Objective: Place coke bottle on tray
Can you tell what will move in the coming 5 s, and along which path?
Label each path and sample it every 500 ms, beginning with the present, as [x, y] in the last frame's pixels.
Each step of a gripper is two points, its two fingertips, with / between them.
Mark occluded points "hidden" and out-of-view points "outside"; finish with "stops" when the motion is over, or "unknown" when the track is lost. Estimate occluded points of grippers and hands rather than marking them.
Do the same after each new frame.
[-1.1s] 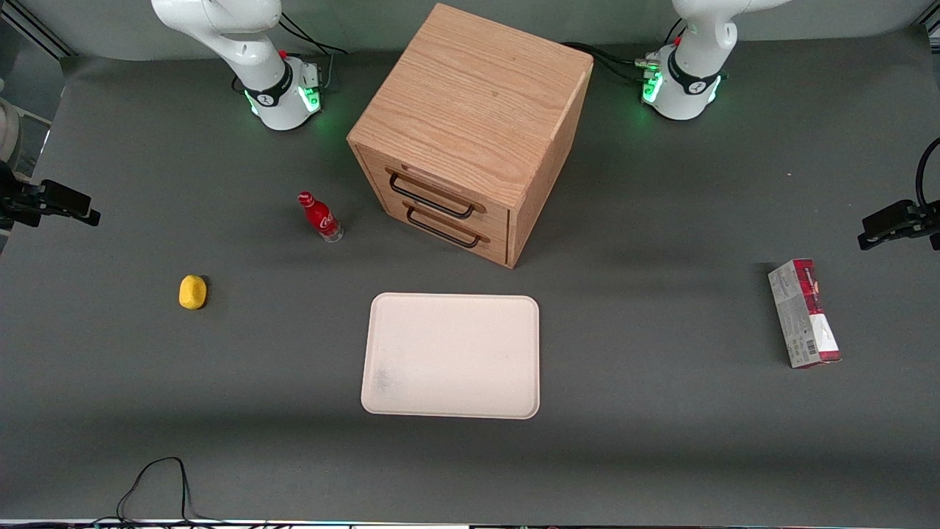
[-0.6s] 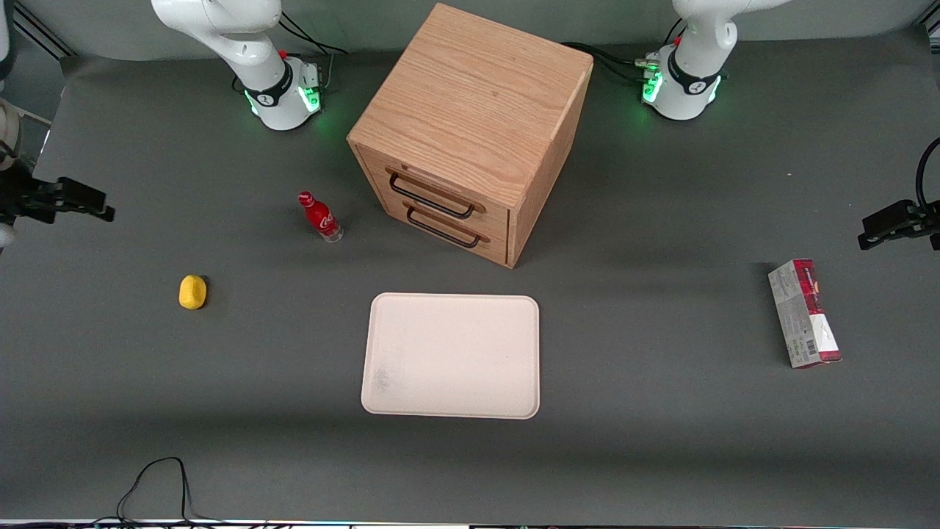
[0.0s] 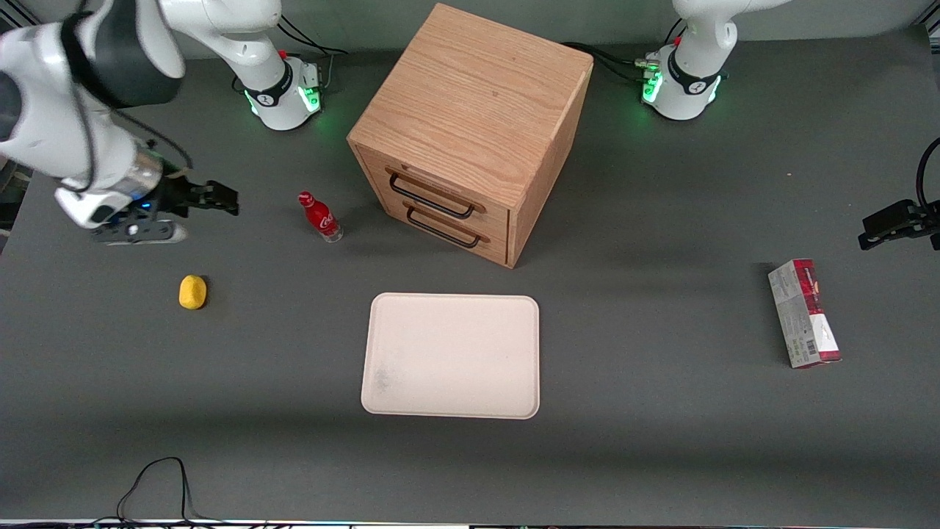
red coke bottle: [320, 217] [320, 217] [320, 217] [320, 217] [321, 217] [323, 217] [324, 218] [320, 224] [301, 248] [322, 290] [349, 335]
gripper: [189, 213]/[236, 211] [256, 203]/[297, 203] [281, 208]/[320, 209] [291, 208]/[328, 209] [301, 210]/[323, 211] [306, 210]/[319, 210] [307, 209]/[320, 210] [296, 214]/[311, 213] [269, 241]/[287, 239] [279, 288]/[297, 285] [329, 341]/[345, 338]

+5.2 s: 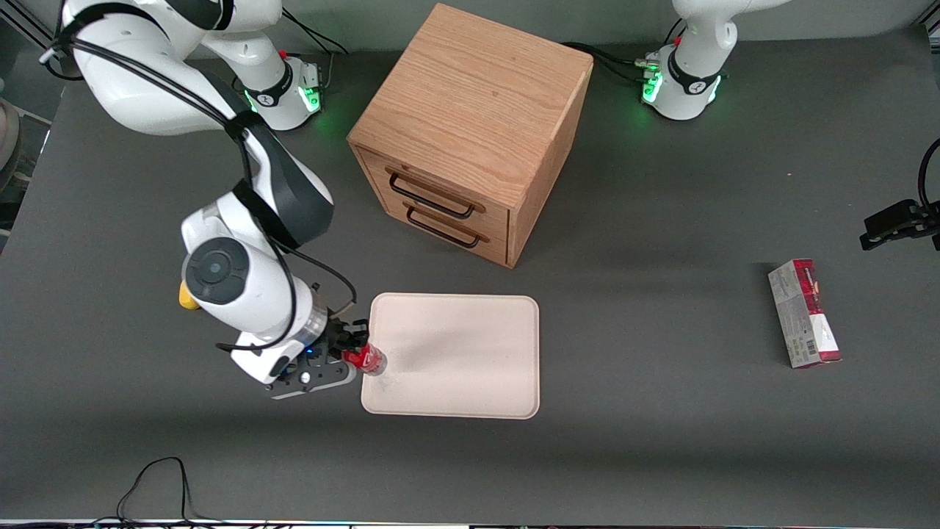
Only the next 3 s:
red coke bottle: [363, 357] [386, 369] stops
gripper: [343, 355]/[359, 351] [369, 368]/[384, 364] [355, 374]/[387, 365] [305, 354]/[354, 344] [185, 270]/[237, 270] [132, 182]/[183, 182] unknown

